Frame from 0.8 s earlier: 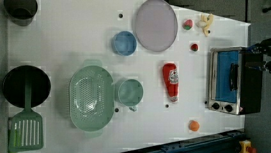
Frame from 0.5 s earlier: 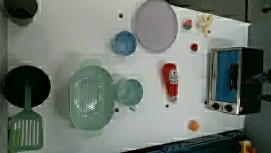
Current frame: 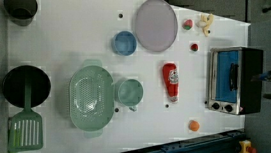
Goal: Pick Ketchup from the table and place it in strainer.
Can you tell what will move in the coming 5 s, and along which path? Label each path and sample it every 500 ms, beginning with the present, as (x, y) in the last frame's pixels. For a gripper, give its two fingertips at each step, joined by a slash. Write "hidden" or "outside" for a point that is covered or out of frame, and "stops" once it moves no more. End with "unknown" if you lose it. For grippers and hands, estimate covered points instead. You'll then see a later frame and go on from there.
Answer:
red plush ketchup bottle: (171, 81) (171, 81) (171, 81) (171, 81) (171, 81) (171, 82) (186, 79) (211, 73) (164, 85) (118, 96) (94, 98)
black robot gripper: (252, 79)/(264, 96) (216, 81)/(230, 90) (190, 81)/(205, 83) (178, 79)/(193, 78) (166, 82)/(180, 81) (164, 84)/(173, 83) (178, 82)/(185, 81) (199, 76)/(208, 77) (153, 90)/(162, 90) (106, 100)/(115, 100) (87, 98)/(102, 98)

